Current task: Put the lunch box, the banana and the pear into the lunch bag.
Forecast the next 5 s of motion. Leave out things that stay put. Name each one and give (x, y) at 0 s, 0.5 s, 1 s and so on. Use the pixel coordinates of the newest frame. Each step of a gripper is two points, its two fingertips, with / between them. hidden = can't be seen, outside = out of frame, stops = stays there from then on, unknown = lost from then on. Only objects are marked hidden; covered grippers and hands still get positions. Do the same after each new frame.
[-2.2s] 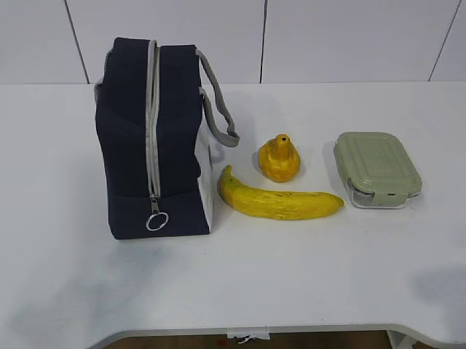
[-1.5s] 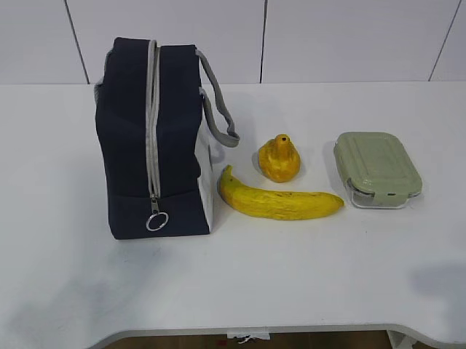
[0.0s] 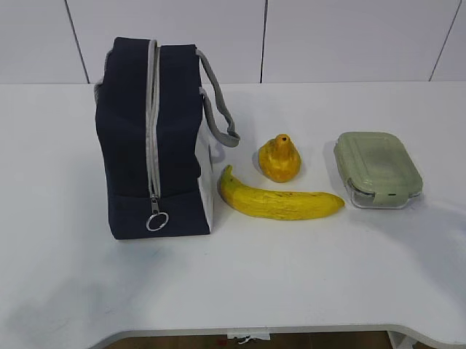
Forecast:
robot's right gripper: outside outside outside outside outside (461, 141)/outside (426, 149)/(443, 171) (410, 149)/(425, 170) (390, 152)/(405, 171) (388, 154)/(403, 173) (381, 155)/(396, 173)

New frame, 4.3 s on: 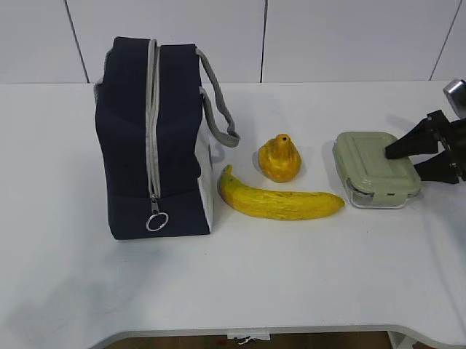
clear lunch box with green lid: (376, 170) (375, 170) (374, 169) (371, 167) (372, 166) (374, 130) (360, 89) (314, 61) (272, 34) (229, 14) (192, 19)
robot's left gripper: outside outside outside outside outside outside outside outside (35, 63)/(54, 49) (91, 83)/(105, 68) (100, 93)/(108, 84)
robot's right gripper: (388, 154)/(403, 174) (383, 154)/(398, 173) (382, 155)/(395, 172) (382, 154)/(391, 167) (382, 151)/(392, 166) (395, 129)/(407, 145) (385, 68)/(395, 87) (332, 38)/(339, 62) outside/(295, 22) outside/(263, 7) (209, 1)/(221, 28)

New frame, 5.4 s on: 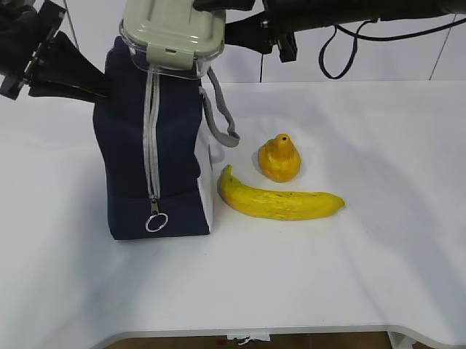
navy lunch bag: (154, 142) (154, 145) (155, 146) (152, 147) (151, 149) (151, 152) (152, 154) stops
clear lunch box with green lid: (173, 28) (160, 42) (192, 87) (171, 97) (160, 111) (156, 129) (153, 147) (150, 157) (149, 160) stops
robot's left gripper: (102, 92)/(107, 88) (104, 94)/(105, 93) (100, 96)/(101, 95) (99, 96)/(99, 95) (98, 96)/(99, 95) (97, 98)/(98, 97) (89, 108)/(90, 108) (88, 109)/(89, 109) (87, 110)/(88, 109) (86, 111)/(87, 111) (83, 115)/(83, 115)
robot's right gripper: (199, 3)/(212, 29) (185, 16)/(200, 40) (205, 74)/(223, 87) (174, 84)/(192, 98) (165, 91)/(182, 107) (167, 125)/(182, 139) (170, 150)/(185, 164) (166, 149)/(185, 167) (159, 144)/(183, 162) (167, 124)/(195, 138) (180, 105)/(210, 115)

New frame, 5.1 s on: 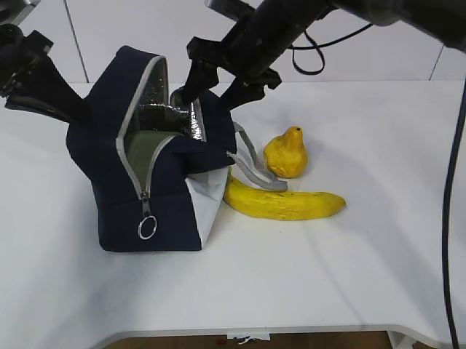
robot's left gripper: (82, 116)/(83, 115) (80, 117)/(81, 117) (74, 124)/(74, 124) (72, 126)/(72, 126) (70, 128)/(71, 128) (66, 130)/(67, 130) (66, 131)/(67, 131) stops
robot's right gripper: (186, 100)/(217, 109) (214, 68)/(248, 74) (273, 124)/(298, 109) (284, 167)/(297, 145) (282, 184)/(294, 162) (284, 195)/(291, 172) (295, 196)/(292, 170) (293, 207)/(291, 182) (292, 220)/(290, 195) (295, 228)/(293, 205) (295, 229)/(293, 205)

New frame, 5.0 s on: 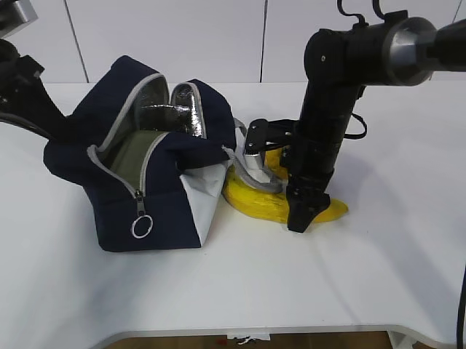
yellow banana: (280, 204) (281, 208) (278, 207) (275, 205) (274, 237) (299, 225) (307, 214) (249, 128) (154, 87) (149, 112) (154, 129)
robot's left gripper: (63, 133)/(64, 133) (63, 133)/(64, 133) (63, 133)/(64, 133) (65, 132)/(66, 131) (66, 131)/(67, 131) (66, 131)/(67, 131) (66, 131)/(67, 131) (68, 129)/(69, 129) (71, 127)/(72, 127) stops
robot's right gripper: (295, 229)/(293, 205) (288, 224)/(290, 211) (275, 222)/(284, 213) (265, 213)/(277, 206) (268, 248)/(280, 238) (292, 246)/(307, 235) (310, 251)/(326, 240) (234, 138)/(254, 136) (143, 73)/(160, 91) (140, 100)/(154, 115) (143, 135)/(160, 144)

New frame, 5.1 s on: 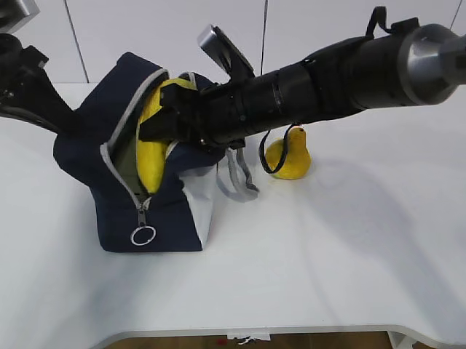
yellow banana: (155, 132) (147, 137) (140, 143) stops
yellow pear: (288, 156) (288, 156) (288, 156) (288, 156) (288, 156) (288, 156) (288, 156) (287, 156) (285, 142) (282, 117) (254, 79)
robot's right gripper: (142, 133)/(160, 142) (133, 113)/(159, 125) (153, 110)/(180, 112) (239, 95)/(269, 91) (280, 108)/(311, 101) (294, 123)/(323, 122) (280, 143)/(307, 144) (278, 138)/(304, 140) (284, 140)/(300, 141) (281, 102)/(297, 103) (256, 55)/(273, 59)

